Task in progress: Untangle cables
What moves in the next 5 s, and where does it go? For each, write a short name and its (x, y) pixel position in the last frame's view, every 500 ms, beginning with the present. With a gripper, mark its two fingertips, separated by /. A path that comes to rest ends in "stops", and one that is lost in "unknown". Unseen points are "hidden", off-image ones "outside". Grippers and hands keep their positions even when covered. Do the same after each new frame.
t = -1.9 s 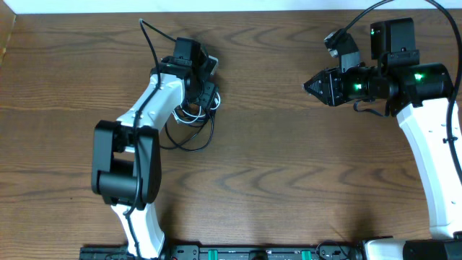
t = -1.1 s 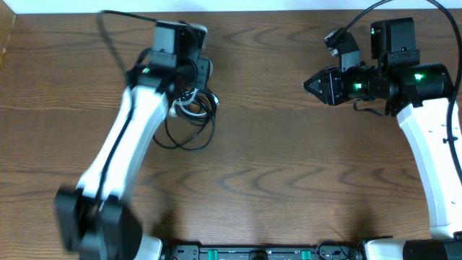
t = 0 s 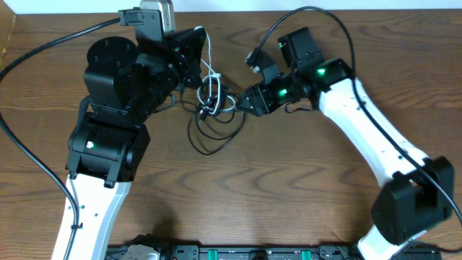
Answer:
white cable: (212, 87) (207, 89) (209, 80) (205, 73) (197, 68) (189, 64) (191, 74) (209, 93) (225, 105) stops
black cable bundle: (213, 118) (210, 122) (209, 121) (224, 119) (245, 119) (266, 118) stops
robot's left gripper: (201, 31)/(202, 31) (201, 33)/(203, 33) (199, 22)/(200, 22) (139, 12)/(140, 12) (107, 16)/(109, 16) (100, 4)/(102, 3) (116, 8)/(117, 8) (153, 71)/(154, 70) (162, 79)/(163, 78) stops
robot's right gripper: (237, 106)/(250, 99) (221, 114)/(232, 109) (219, 120)/(225, 119) (240, 116)/(240, 116) (262, 115)/(262, 115) (284, 110)/(294, 112) (268, 90)/(287, 85) (261, 115)/(270, 112) (250, 119)/(260, 114) (249, 116)/(263, 111) (244, 120)/(251, 111)

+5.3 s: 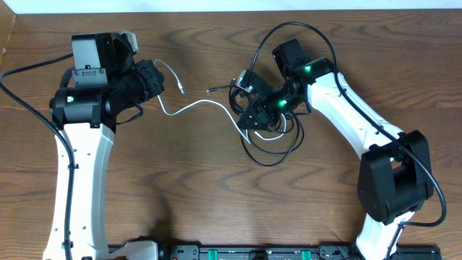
white cable: (220, 110) (223, 107) (224, 106) (224, 106) (224, 104) (224, 72) (231, 56) (235, 70) (235, 63) (211, 96) (188, 122)
black cable bundle: (264, 120) (264, 120) (264, 120) (264, 120) (264, 120) (264, 120) (262, 126) (275, 137) (278, 136) (276, 132) (276, 132)
robot's right gripper: (238, 126)/(244, 117) (249, 110)/(260, 103) (253, 116)/(261, 107) (247, 126)/(256, 117) (254, 122)/(254, 122) (252, 67)/(252, 67) (276, 19)/(276, 19) (290, 33)/(290, 33) (267, 16)/(267, 16) outside (309, 26)/(314, 25)

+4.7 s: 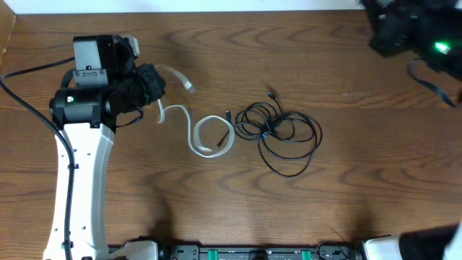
white cable: (195, 124) (184, 121) (186, 130) (190, 140) (189, 143) (189, 142) (189, 142) stops
robot's left gripper: (161, 83)/(162, 82) (161, 81)/(162, 80) (173, 117)/(175, 116) (174, 140)/(200, 134) (152, 120)/(180, 112) (99, 129)/(128, 107) (99, 131)/(128, 109) (100, 131)/(129, 109) stops
robot's right gripper: outside (282, 39)/(293, 36) (261, 51)/(273, 48) (260, 52)/(274, 47) (239, 64)/(253, 59) (189, 100)/(204, 92) (178, 134)/(196, 124) (193, 134)/(210, 125) (198, 136)/(212, 130) (205, 134)/(211, 132) (209, 130)/(209, 130)

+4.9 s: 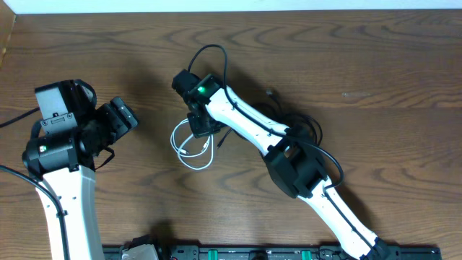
white cable: (191, 143) (199, 133) (239, 100) (283, 81) (318, 69) hidden (448, 112) (440, 111) (433, 110) stops
robot's right gripper: (209, 131)/(209, 131) (208, 102)/(208, 102) (279, 14)/(279, 14) outside outside outside outside outside outside (395, 50)/(410, 62) (314, 84)/(336, 87)

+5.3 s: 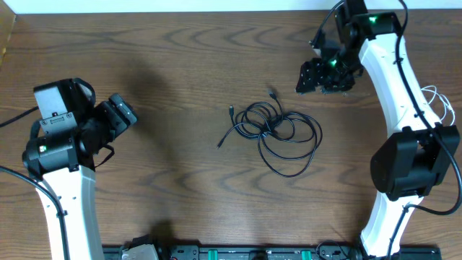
black cable bundle: (276, 132) (276, 132) (276, 132) (276, 132) (278, 133) (278, 126) (277, 118) (274, 120) (271, 121) (268, 119) (265, 116)
robot's left gripper: (102, 131)/(130, 108) (154, 125)/(173, 113) (229, 112)/(245, 106) (258, 129)/(272, 123) (260, 134)/(268, 130) (261, 135)/(262, 134) (261, 106)/(262, 105) (258, 103)/(260, 103) (259, 103)/(260, 102) (259, 103)/(260, 102) (261, 97)/(263, 96)
robot's right gripper: (298, 91)/(321, 91) (299, 87)/(323, 87) (307, 85)/(332, 86) (311, 86)/(336, 87) (309, 99)/(333, 100) (307, 101)/(331, 102) (290, 92)/(307, 89) (288, 89)/(306, 81) (277, 98)/(297, 92) (271, 103)/(288, 99) (277, 97)/(279, 97)

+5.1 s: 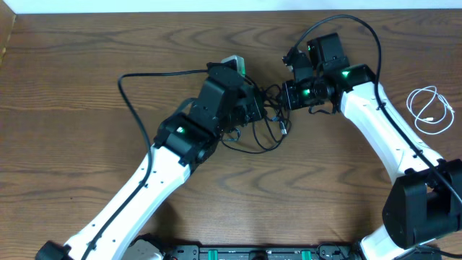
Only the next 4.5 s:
black cable bundle: (264, 116) (256, 105) (256, 110) (252, 121) (230, 134) (232, 131) (235, 125) (233, 125) (244, 118) (257, 94)
robot's left gripper: (261, 95)/(262, 95) (210, 82)/(212, 82) (171, 85)/(172, 84) (105, 116)/(107, 115) (131, 112)/(132, 111) (173, 89)/(174, 89) (187, 72)/(189, 72) (190, 77)/(191, 76) (166, 102)/(187, 88) (174, 99)/(198, 89)
robot's right gripper: (278, 99)/(278, 99) (322, 102)/(322, 102) (349, 107)/(349, 107) (375, 114)/(375, 114) (350, 103)/(368, 109) (301, 100)/(319, 101) (255, 101)/(272, 98) (248, 115)/(256, 112) (263, 81)/(263, 81) (287, 12)/(287, 12)

